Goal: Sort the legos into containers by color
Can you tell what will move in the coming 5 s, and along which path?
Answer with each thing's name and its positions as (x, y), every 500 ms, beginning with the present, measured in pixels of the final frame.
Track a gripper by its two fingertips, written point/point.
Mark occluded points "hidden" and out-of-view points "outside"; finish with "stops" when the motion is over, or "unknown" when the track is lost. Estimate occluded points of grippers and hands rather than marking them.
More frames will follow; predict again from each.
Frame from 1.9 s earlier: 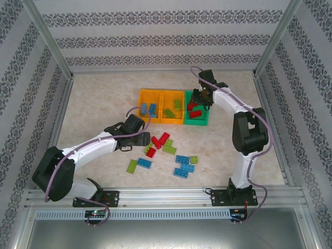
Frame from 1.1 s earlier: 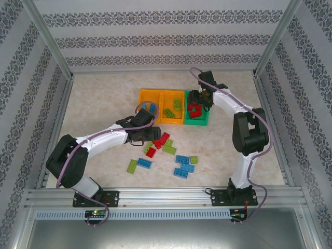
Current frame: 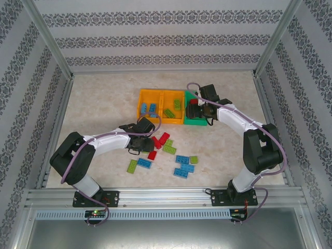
robot's left gripper: (142, 147)/(150, 148) (142, 147)/(150, 148) (143, 147)/(148, 147) (145, 134)/(152, 134) (168, 110)/(174, 111) (171, 105)/(177, 106) (168, 110)/(179, 111) (165, 111)/(177, 112) (164, 111)/(176, 111) (161, 112)/(174, 113) (151, 113)/(166, 113)
robot's right gripper: (189, 112)/(202, 112) (192, 112)/(205, 112) (194, 111)/(207, 112) (196, 114)/(210, 115) (198, 123)/(211, 123) (191, 148)/(204, 149) (192, 157)/(203, 159) (195, 158)/(204, 159) (195, 156)/(205, 158) (195, 157)/(203, 158) (193, 145)/(197, 145)

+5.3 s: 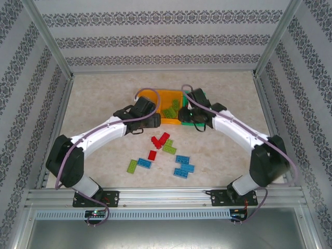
long green lego brick: (132, 166) (132, 166) (132, 166) (132, 166) hidden hidden hidden hidden hidden (172, 107) (171, 107)
robot's left gripper: (141, 120)/(156, 120) (125, 144)/(140, 143) (122, 156)/(137, 155) (123, 163)/(137, 163) (122, 168)/(135, 169) (127, 166)/(137, 168) (128, 164)/(134, 165) (134, 139)/(139, 139) (165, 106)/(170, 107) (171, 97)/(177, 98) (167, 99)/(180, 101)
robot's right gripper: (181, 117)/(185, 117) (171, 103)/(176, 103) (168, 104)/(178, 105) (169, 106)/(180, 107) (171, 106)/(182, 106) (172, 107)/(183, 107) (173, 107)/(184, 108) (178, 113)/(189, 113) (185, 120)/(197, 120) (178, 137)/(189, 131) (170, 151)/(178, 143)

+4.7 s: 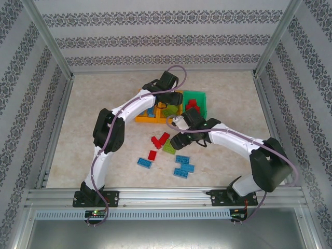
long green lego brick: (169, 149) (169, 149) (169, 149) (169, 146) (171, 124) (172, 110) stops
robot's left gripper: (169, 98)/(178, 100) (164, 97)/(181, 99) (155, 96)/(173, 98) (146, 97)/(164, 96) (134, 99)/(152, 98) (128, 113)/(146, 111) (128, 125)/(147, 122) (126, 154)/(142, 143) (132, 167)/(143, 155) (138, 169)/(146, 158) (140, 169)/(144, 162)
robot's right gripper: (173, 144)/(183, 136) (168, 154)/(177, 145) (169, 156)/(176, 148) (171, 152)/(174, 148) (173, 132)/(177, 129) (170, 111)/(175, 111) (168, 106)/(177, 108) (170, 105)/(180, 107) (176, 105)/(186, 108) (178, 106)/(188, 108) (182, 107)/(191, 110)

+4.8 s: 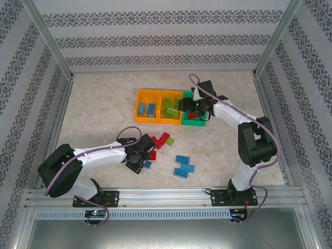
blue lego brick: (144, 163) (138, 155) (135, 140) (146, 107) (148, 105) (150, 105) stops
blue lego brick: (182, 159) (182, 159) (182, 159) (182, 159) (182, 159) (182, 159) (182, 159) (175, 142) hidden hidden (149, 113)
robot's left gripper: (140, 169)/(146, 160) (138, 166)/(141, 161) (129, 140)/(133, 135) (144, 101)/(150, 99) (145, 100)/(152, 100) (143, 101)/(153, 101) (134, 98)/(151, 97) (123, 103)/(142, 101) (113, 117)/(132, 113) (109, 130)/(127, 124) (115, 132)/(134, 129)
robot's right gripper: (180, 107)/(190, 110) (183, 108)/(193, 110) (183, 120)/(193, 120) (181, 140)/(192, 139) (177, 154)/(192, 155) (174, 157)/(190, 159) (176, 158)/(188, 159) (169, 139)/(180, 140) (154, 105)/(164, 106) (143, 98)/(152, 98) (142, 98)/(155, 99)

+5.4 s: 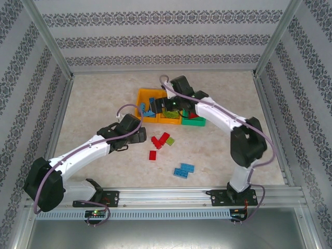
long red lego brick: (156, 143) (156, 143) (156, 143) (156, 143) (155, 142) (156, 132) (167, 123) (180, 117) (193, 111) (195, 109) (196, 109)
robot's left gripper: (122, 135)/(141, 134) (117, 138)/(136, 133) (114, 141)/(132, 135) (111, 142)/(130, 136) (109, 143)/(127, 137) (109, 143)/(127, 137) (112, 144)/(130, 138) (127, 147)/(146, 144) (136, 153)/(153, 152) (145, 153)/(159, 153) (150, 153)/(158, 153)
robot's right gripper: (153, 108)/(167, 105) (154, 139)/(165, 133) (150, 144)/(159, 137) (151, 143)/(156, 139) (151, 142)/(154, 140) (150, 128)/(154, 126) (175, 106)/(178, 106) (193, 104)/(197, 104) (190, 105)/(201, 106) (194, 110)/(207, 112) (204, 115)/(217, 117)

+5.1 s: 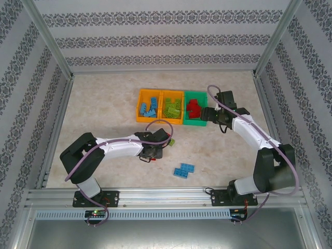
small red lego brick: (153, 156) (162, 143) hidden (193, 107) hidden hidden hidden (193, 106) (193, 106) (193, 106) hidden
blue lego brick: (181, 173) (181, 173) (181, 173) (181, 173) (181, 173) (179, 173) (178, 173) (175, 173) (171, 173) (168, 170) hidden
robot's left gripper: (150, 153)/(158, 153) (161, 139)/(166, 140) (189, 106)/(194, 107) (191, 101)/(197, 102) (185, 104)/(199, 105) (169, 101)/(186, 102) (152, 111)/(169, 109) (134, 115)/(152, 112) (121, 123)/(138, 118) (117, 128)/(133, 122) (112, 138)/(129, 132)
robot's right gripper: (205, 115)/(219, 118) (209, 121)/(223, 124) (209, 133)/(222, 137) (196, 150)/(208, 152) (187, 165)/(199, 166) (181, 174)/(193, 177) (171, 173)/(186, 175) (167, 173)/(183, 174) (167, 176)/(179, 175) (156, 157)/(168, 155) (147, 105)/(158, 105)

